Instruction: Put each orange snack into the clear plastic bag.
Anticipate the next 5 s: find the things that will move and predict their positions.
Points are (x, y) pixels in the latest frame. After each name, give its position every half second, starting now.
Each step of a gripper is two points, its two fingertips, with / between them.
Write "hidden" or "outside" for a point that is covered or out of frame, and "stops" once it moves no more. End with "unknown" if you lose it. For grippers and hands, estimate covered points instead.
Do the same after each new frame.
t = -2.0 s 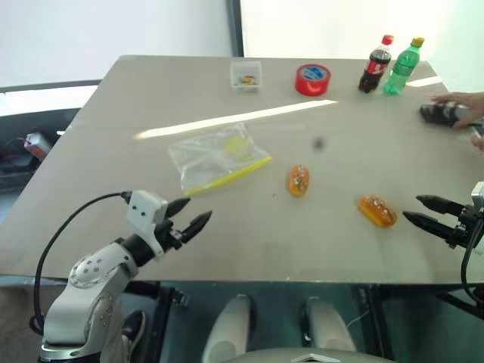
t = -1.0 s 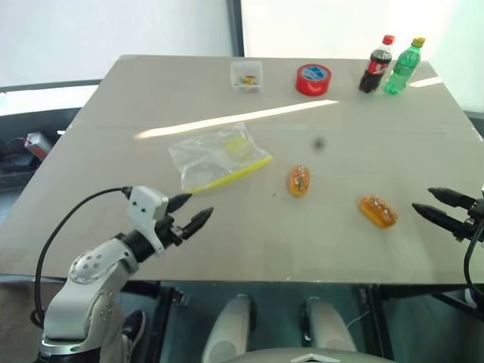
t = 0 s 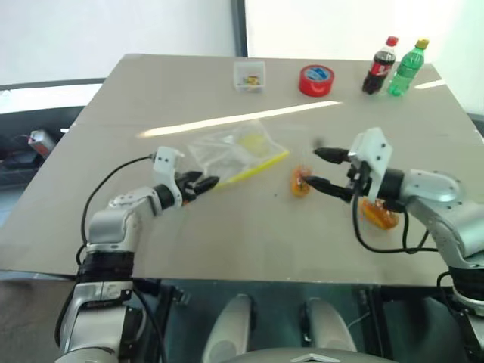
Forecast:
clear plastic bag with yellow zipper: (237, 155) (238, 160) (239, 165) (235, 167) (232, 170) (229, 173) (226, 177) (236, 163) (240, 145) (239, 139) (239, 139)
orange bread snack: (301, 181) (299, 181) (296, 181) (296, 181) (295, 181) stops
left gripper: (203, 173)/(219, 178) (211, 179)/(221, 182) (219, 185)/(223, 187) (214, 188)/(217, 189) (214, 194)/(218, 196) (210, 195)/(214, 197) (210, 201)/(214, 202) (191, 177)/(201, 178) (197, 149)/(213, 156) (221, 150)/(237, 162) (229, 155)/(242, 168)
right gripper: (313, 151)/(302, 178) (295, 153)/(286, 178) (278, 154)/(270, 178) (276, 159)/(274, 185) (269, 155)/(270, 181) (268, 169)/(270, 189) (266, 167)/(267, 173) (268, 151)/(269, 154) (269, 134)/(270, 137) stops

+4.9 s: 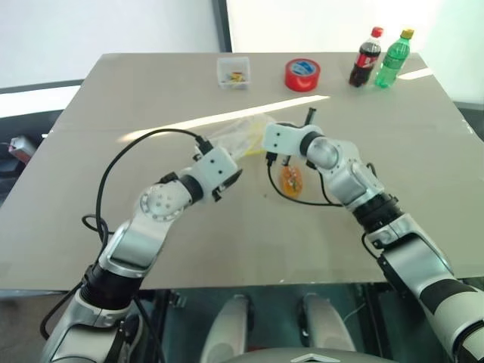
clear plastic bag with yellow zipper: (239, 139) (239, 139) (241, 139) (243, 141) (251, 140) (252, 137) (250, 136) (248, 137) (248, 139) (251, 143) (253, 146)
orange bread snack: (291, 181) (291, 181) (291, 181) (291, 181) (291, 181) (291, 181) (291, 181) (293, 178) (292, 167) (286, 159) (288, 150)
left gripper: (228, 154)/(243, 169) (234, 157)/(238, 161) (235, 155)/(237, 158) (243, 159)/(245, 161) (246, 159)/(249, 161) (244, 156)/(246, 158) (237, 156)/(239, 157) (235, 159)/(237, 161) (236, 162)/(239, 164) (244, 172)/(246, 174) (249, 177)/(252, 179)
right gripper: (267, 132)/(268, 135) (269, 130)/(270, 133) (276, 130)/(276, 133) (265, 141)/(265, 144) (261, 129)/(257, 153) (284, 115)/(274, 151) (307, 159)/(289, 185) (306, 172)/(288, 189) (300, 163)/(288, 176) (294, 154)/(284, 167) (293, 146)/(284, 159)

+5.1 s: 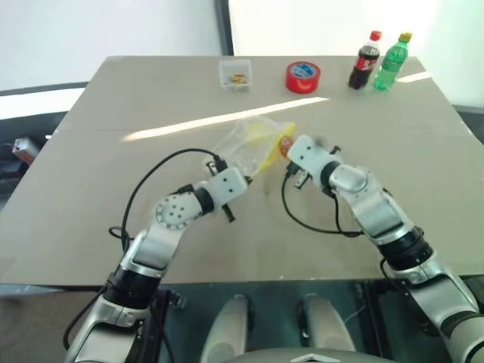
clear plastic bag with yellow zipper: (253, 146) (258, 150) (263, 152) (272, 136) (274, 136) (274, 137) (275, 137) (273, 138) (274, 138) (273, 139) (281, 141)
orange bread snack: (288, 148) (271, 153) (273, 146) (283, 141) (285, 141) (287, 142) (288, 142) (286, 144) (287, 144) (286, 145) (294, 147)
orange bread snack: hidden hidden hidden (374, 209) (376, 209) (341, 164) (308, 134) (282, 133) (256, 147) (253, 149) (259, 152)
left gripper: (250, 178)/(253, 180) (261, 177)/(262, 179) (268, 180)/(269, 182) (250, 147)/(254, 148) (250, 146)/(254, 147) (251, 146)/(255, 148) (252, 147)/(256, 149) (255, 148)/(258, 150) (253, 147)/(257, 149) (255, 149)/(259, 150) (262, 148)/(266, 150)
right gripper: (293, 144)/(284, 157) (275, 147)/(271, 162) (284, 135)/(275, 162) (331, 149)/(318, 181) (389, 194)/(371, 219) (350, 156)/(340, 172) (315, 131)/(311, 142) (300, 123)/(296, 138) (336, 109)/(325, 138) (325, 125)/(320, 149) (322, 123)/(319, 144)

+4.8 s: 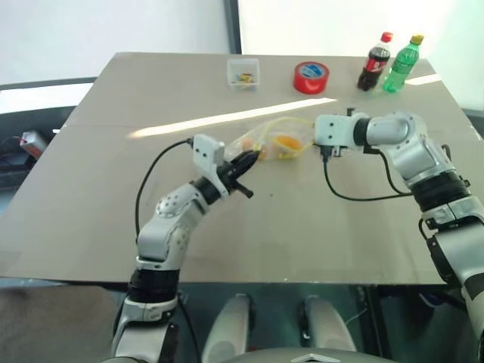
clear plastic bag with yellow zipper: (274, 140) (291, 143) (308, 147) (321, 150) (318, 150) (318, 152) stops
orange bread snack: (287, 145) (305, 150) (322, 155) (336, 159) stops
orange bread snack: (253, 149) (268, 156) (283, 162) (294, 168) (293, 166) (293, 169) (292, 168) stops
left gripper: (256, 150)/(260, 152) (270, 145)/(274, 147) (284, 139)/(287, 142) (293, 136)/(296, 139) (288, 138)/(291, 141) (290, 138)/(293, 141) (289, 140)/(291, 143) (286, 142)/(289, 145) (285, 145)/(287, 148) stops
right gripper: (315, 123)/(312, 144) (334, 122)/(329, 144) (353, 121)/(345, 145) (362, 118)/(351, 144) (329, 115)/(321, 143) (302, 123)/(300, 151) (295, 127)/(294, 148) (291, 130)/(291, 145) (291, 134)/(292, 149) stops

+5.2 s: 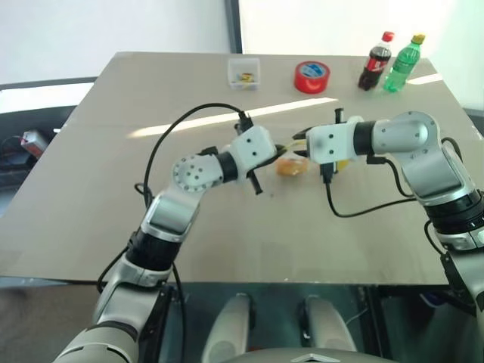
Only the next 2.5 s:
clear plastic bag with yellow zipper: (315, 154) (315, 154) (315, 152) (316, 145) (314, 132) (318, 178)
orange bread snack: (334, 159) (332, 159) (331, 159) (332, 150) (326, 127) (330, 160)
orange bread snack: (290, 166) (290, 166) (290, 166) (289, 157) (283, 132) (292, 167)
left gripper: (285, 147)/(287, 150) (284, 147)/(287, 150) (285, 147)/(287, 150) (286, 144)/(288, 146) (276, 138)/(281, 145) (247, 179)/(267, 205)
right gripper: (292, 137)/(293, 152) (292, 143)/(293, 147) (324, 135)/(324, 139) (354, 120)/(354, 123) (364, 128)/(363, 135) (381, 203)/(373, 222)

